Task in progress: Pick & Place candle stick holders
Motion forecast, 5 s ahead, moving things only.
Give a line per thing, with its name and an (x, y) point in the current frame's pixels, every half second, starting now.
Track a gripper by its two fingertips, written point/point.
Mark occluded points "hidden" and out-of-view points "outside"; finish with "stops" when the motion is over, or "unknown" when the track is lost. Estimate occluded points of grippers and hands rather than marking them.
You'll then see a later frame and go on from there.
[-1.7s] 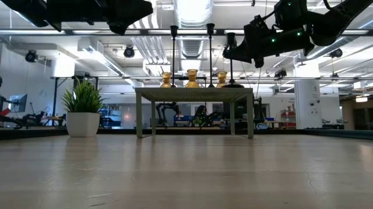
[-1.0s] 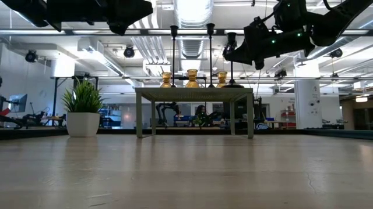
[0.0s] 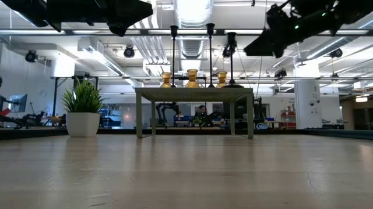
robot's left gripper: (151, 11)/(150, 6) (151, 11)/(150, 6) (151, 11)/(150, 6) (151, 11)/(150, 6) (151, 13)/(150, 8) (150, 24)/(149, 20) (151, 18)/(150, 14) stops
robot's right gripper: (243, 51)/(245, 54) (287, 1)/(281, 7) (325, 18)/(323, 21) outside outside outside outside outside outside outside outside

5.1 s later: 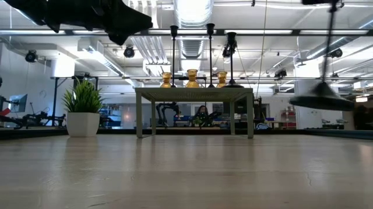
black candlestick holder: (325, 54) (278, 48) (231, 43) (221, 41) (218, 40) (215, 39) (212, 38) (209, 38) (205, 43) (200, 50) (191, 54)
robot's left gripper: (151, 23)/(149, 19) (154, 26)/(150, 20) (183, 17)/(178, 9) (214, 20)/(210, 12) (225, 17)/(223, 10) (225, 17)/(223, 9) (223, 16)/(222, 15) (223, 15)/(222, 14) (218, 18)/(217, 17) (214, 36)/(214, 36) (193, 37)/(193, 37)
robot's right gripper: outside (267, 1)/(267, 1) outside/(241, 0) outside outside outside outside outside outside outside (282, 37)/(283, 38)

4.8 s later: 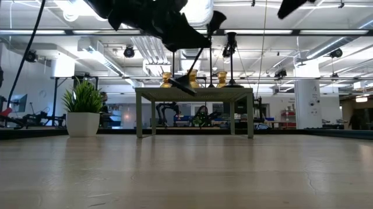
black candlestick holder: (198, 53) (181, 54) (165, 55) (156, 56) (155, 58) stops
robot's left gripper: (207, 43)/(207, 42) (163, 21)/(164, 20) (155, 38)/(155, 37) (160, 48)/(161, 48) (160, 50)/(161, 50) (160, 54)/(160, 53) (160, 56)/(161, 56) (159, 60)/(162, 58) (156, 60)/(159, 58) (152, 47)/(154, 45) (134, 43)/(131, 37)
robot's right gripper: (280, 15)/(281, 17) (292, 58)/(292, 59) (288, 61)/(289, 61) (288, 62)/(289, 63) (287, 62)/(288, 62) (287, 62)/(288, 62) (287, 62)/(288, 62) (287, 62)/(288, 63) (287, 62)/(288, 63) (287, 62)/(288, 63) (283, 59)/(284, 59)

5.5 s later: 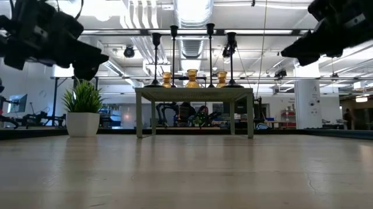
robot's left gripper: (107, 55)/(100, 48) (95, 65)/(95, 65) (98, 69)/(98, 68) (99, 92)/(98, 92) (97, 97)/(96, 97) (99, 73)/(98, 72) (92, 41)/(92, 41) (72, 28)/(71, 27) (86, 51)/(86, 50) stops
robot's right gripper: (284, 51)/(282, 53) (302, 59)/(302, 59) (293, 47)/(293, 47) (288, 70)/(287, 70) (288, 70)/(287, 70) (296, 40)/(296, 40) (294, 44)/(294, 44) (292, 49)/(292, 50) stops

